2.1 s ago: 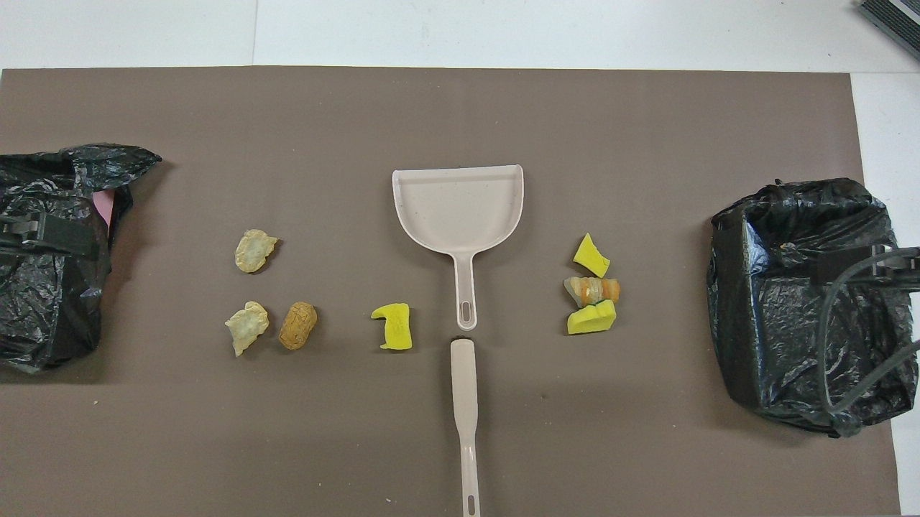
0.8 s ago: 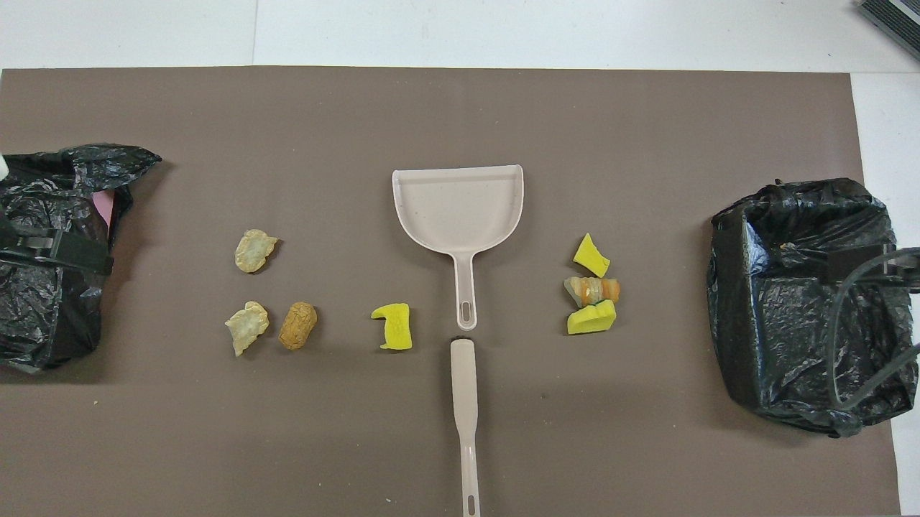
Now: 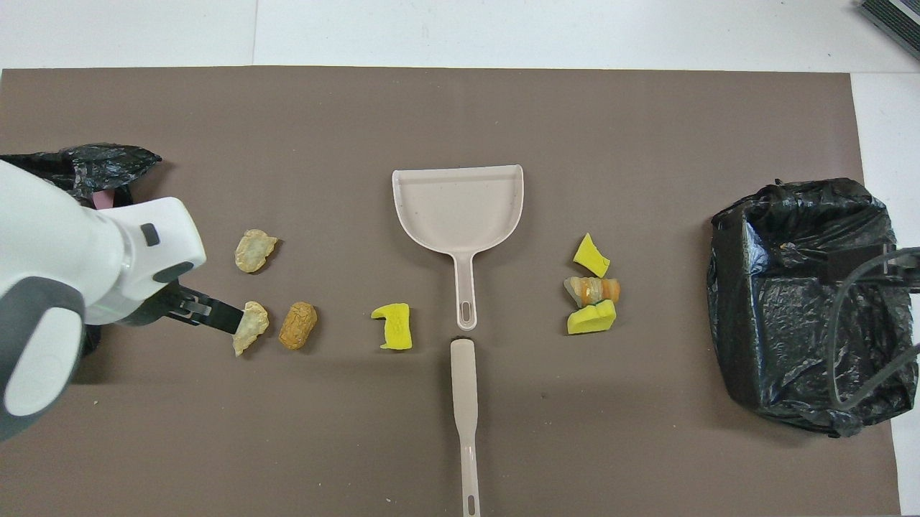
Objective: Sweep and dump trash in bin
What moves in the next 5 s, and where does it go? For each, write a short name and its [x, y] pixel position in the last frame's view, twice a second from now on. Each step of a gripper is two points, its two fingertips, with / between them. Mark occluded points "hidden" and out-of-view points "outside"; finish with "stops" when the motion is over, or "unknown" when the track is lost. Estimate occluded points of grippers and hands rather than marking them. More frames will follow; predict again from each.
beige hand brush: [466, 424] [466, 424] [466, 424] [466, 424] [466, 424] [463, 424] [456, 425] [401, 418] [317, 365] [240, 322] [207, 305]
robot's left gripper: [246, 324]/[182, 303] [362, 362]/[300, 344] [453, 399]/[394, 388] [482, 434]/[425, 424] [487, 456]/[432, 448] [479, 456]/[447, 452] [464, 454]/[450, 453] [415, 449]/[399, 451] [329, 386]/[312, 389] [241, 341]/[224, 342] [208, 329]/[192, 330]
robot's right gripper: [910, 281]/[826, 273] [910, 281]/[826, 273] [909, 281]/[825, 274] [909, 282]/[825, 274] [909, 282]/[825, 275] [910, 282]/[826, 275] [910, 283]/[826, 276] [879, 281]/[795, 277] [702, 243]/[630, 239] [536, 255]/[477, 251] [492, 278]/[439, 279]

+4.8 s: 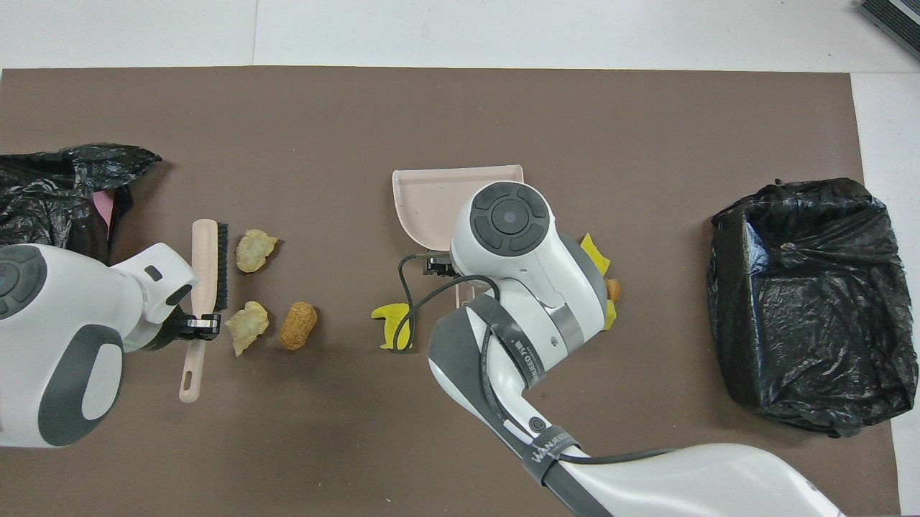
beige dustpan: [460, 225] [459, 225] [458, 218] [466, 216] [485, 289] [489, 331] [468, 335] [457, 333] stops
beige hand brush: [203, 304] [222, 307] [262, 312] [279, 318] [229, 312] [189, 321] [215, 342] [279, 357] [343, 371] [397, 389] [341, 342]
pale rounded dumpling: [254, 250] [272, 255] [328, 277] [364, 303] [361, 299] [360, 296] [359, 296] [365, 288] [379, 276] stops
pale pointed dumpling: [246, 326] [249, 328] [259, 332] hidden [260, 325] [259, 325] [269, 326] [325, 323] [387, 325] [444, 344] [431, 333]
brown nugget: [298, 325] [298, 325] [301, 329] [310, 341] [310, 338] [310, 337] [314, 337] [357, 346] [397, 359] [436, 377] [425, 377]
hooked yellow sponge piece: [394, 326] [394, 326] [394, 326] [394, 326] [394, 326] [394, 326] [392, 323] [397, 325] [424, 337] [467, 357] [466, 359]
robot's left gripper: [208, 331]/[192, 331] [218, 331]/[204, 329] [253, 338]/[242, 328] [261, 340]/[255, 327] [210, 338]/[198, 328] [170, 348]/[156, 344] [209, 367]/[194, 365] [279, 379]/[265, 378] [351, 398]/[337, 394] [397, 426]/[384, 419] [338, 371]/[324, 365]
robot's right gripper: [499, 270]/[444, 270] [484, 289]/[444, 291] [478, 288]/[461, 291] [549, 258]/[535, 271] [582, 299]/[578, 318] [580, 322]/[581, 341] [549, 337]/[547, 356] [540, 339]/[537, 357] stops

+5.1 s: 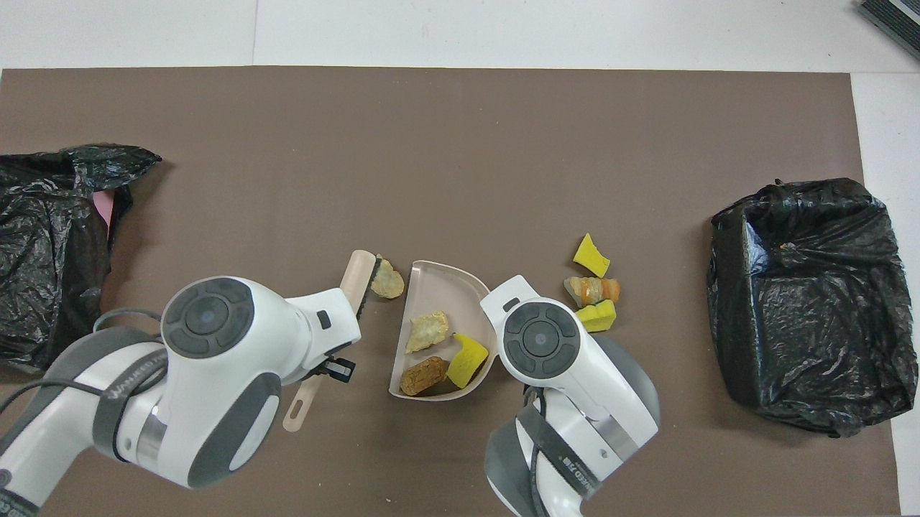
beige dustpan: [457, 333] [457, 333] [457, 333] [458, 332] [492, 321] [624, 281] [782, 283] [895, 326] stops
beige hand brush: [333, 336] [311, 288] [366, 334] [375, 353] [332, 340] [367, 393] [400, 425] stops
pale rounded dumpling: [384, 277] [382, 277] [419, 305] [443, 323] [471, 309] [598, 267] [743, 262] [861, 304] [850, 307] [798, 313] [785, 314]
pale pointed dumpling: [428, 332] [428, 335] [430, 340] [435, 352] [465, 340] [591, 302] [740, 300] [866, 342] [853, 343] [794, 350] [779, 352]
brown nugget: [423, 376] [423, 376] [423, 377] [422, 380] [453, 370] [580, 335] [731, 339] [866, 383] [865, 378] [824, 379] [821, 380]
hooked yellow sponge piece: [466, 359] [466, 359] [466, 359] [466, 360] [500, 349] [633, 313] [785, 317] [909, 351] [911, 348] [874, 346] [874, 347]
robot's left gripper: [329, 362]/[315, 357] [303, 313]/[291, 307] [375, 371]/[364, 364] [368, 374]/[355, 368] [321, 359]/[307, 356] [366, 405]/[351, 404] [413, 454]/[398, 455] [420, 444]/[383, 448] [396, 388]/[341, 392] [312, 327]/[256, 325] [221, 281]/[163, 275]
robot's right gripper: [540, 339]/[537, 358] [540, 339]/[537, 358] [540, 339]/[537, 358] [540, 340]/[537, 358] [550, 327]/[546, 346] [686, 282]/[683, 303] [888, 295]/[886, 316] outside outside outside outside

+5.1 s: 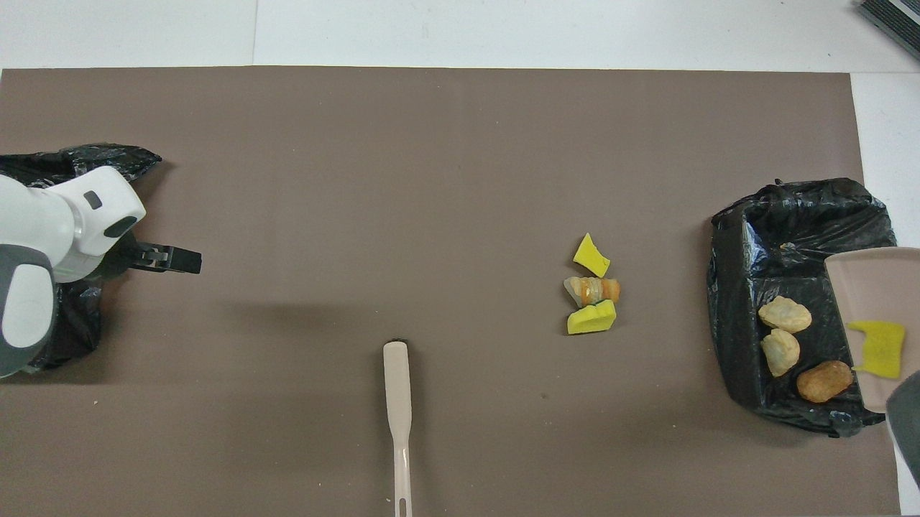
beige dustpan: [900, 332] [886, 329] [876, 331] [824, 336] [704, 313] [579, 254] [455, 204] [396, 189] [387, 201] stops
hooked yellow sponge piece: [877, 348] [854, 340] [824, 328] [833, 323] stops
robot's left gripper: [197, 265]/[137, 259] [153, 236]/[89, 234] [113, 257]/[38, 261] [106, 264]/[30, 266] [102, 258]/[24, 260] [102, 253]/[24, 255] [102, 257]/[25, 259] [97, 257]/[19, 259] [97, 257]/[19, 258] [110, 257]/[33, 256] [202, 250]/[135, 241]
robot's right gripper: outside outside outside outside [812, 367]/[797, 390] [636, 342]/[614, 352] [473, 286]/[452, 289] [406, 259]/[387, 259] [400, 267]/[381, 267] [421, 271]/[365, 275] [424, 362]/[364, 369]

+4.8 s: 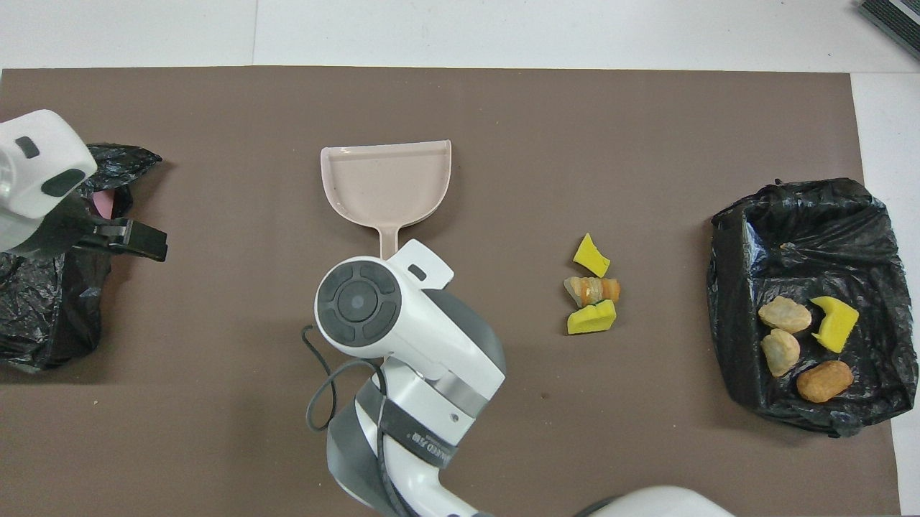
beige dustpan: [387, 203] [387, 203] [387, 203] [387, 203] [387, 203] [380, 196] [355, 177] [317, 174] [312, 209] [350, 256] [393, 284]
beige hand brush: [400, 427] [400, 427] [400, 427] [400, 427] [397, 427] [408, 415] [450, 390] [544, 344] [625, 310] [637, 318] [607, 323]
small striped croissant: [592, 290] [592, 290] [592, 290] [592, 290] [592, 290] [592, 290] [592, 290] [592, 290] [592, 290] [592, 290] [564, 295]
oblong yellow sponge piece: [591, 317] [591, 317] [591, 317] [591, 317] [591, 317] [591, 317] [591, 317] [591, 317] [591, 317] [591, 317] [566, 323]
robot's left gripper: [165, 251]/[94, 244] [284, 248]/[224, 237] [388, 254]/[332, 246] [410, 245]/[357, 243] [405, 254]/[378, 253] [400, 256]/[383, 256] [347, 232]/[329, 229] [271, 232]/[257, 221] [230, 243]/[225, 226] [277, 271]/[277, 253] [327, 305]/[324, 287]
robot's right gripper: [426, 324]/[368, 330] [429, 436]/[371, 445] [441, 487]/[385, 498] [431, 480]/[382, 490] [411, 479]/[395, 482] [413, 472]/[398, 475] [457, 447]/[441, 450] [555, 392]/[538, 393] [662, 355]/[645, 355] [672, 368]/[656, 368] [620, 374]/[605, 374]

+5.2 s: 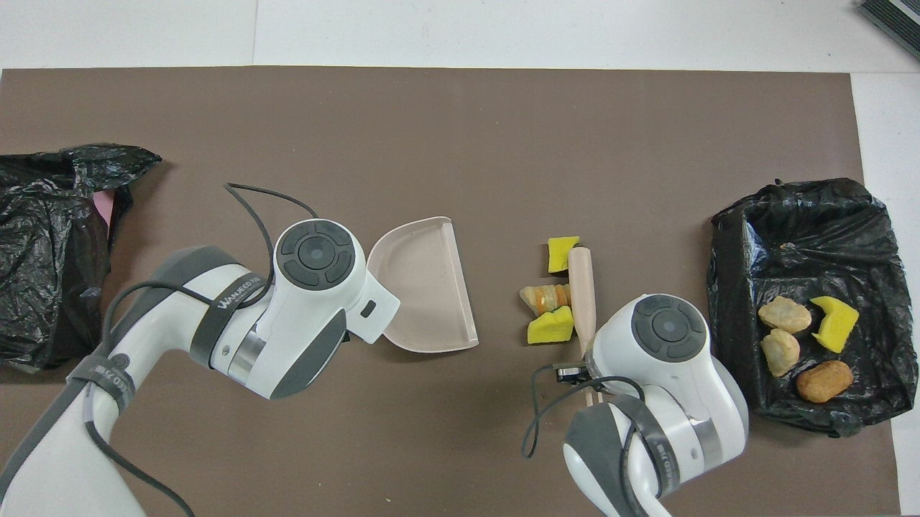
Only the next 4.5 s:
beige dustpan: [411, 290] [428, 298] [435, 299] [386, 273] [301, 240] [190, 232] [103, 233] hidden hidden hidden
beige hand brush: [585, 325] [532, 331] [495, 333] [514, 364] [487, 416] [464, 424] [459, 427] stops
triangular yellow sponge piece: [561, 253] [502, 261] [454, 264] [406, 240] [327, 205] [227, 196] [98, 207] [11, 227] hidden [46, 200]
small striped croissant: [546, 299] [484, 298] [430, 290] [379, 265] [300, 230] [192, 217] [109, 215] hidden hidden [39, 234]
oblong yellow sponge piece: [551, 326] [488, 333] [437, 332] [383, 308] [297, 274] [183, 267] [96, 269] hidden hidden hidden
robot's left gripper: [339, 311]/[336, 293] [359, 324]/[356, 306] [365, 325]/[362, 307] [323, 296]/[320, 278] [220, 255]/[219, 237] [100, 228]/[103, 208] outside outside outside outside
robot's right gripper: [595, 379]/[580, 379] [506, 396]/[492, 395] [500, 389]/[484, 388] [557, 433]/[538, 433] [495, 482]/[477, 481] [467, 483]/[451, 482] [468, 486]/[450, 486] [487, 448]/[433, 448] [545, 339]/[486, 331] [648, 269]/[584, 263]

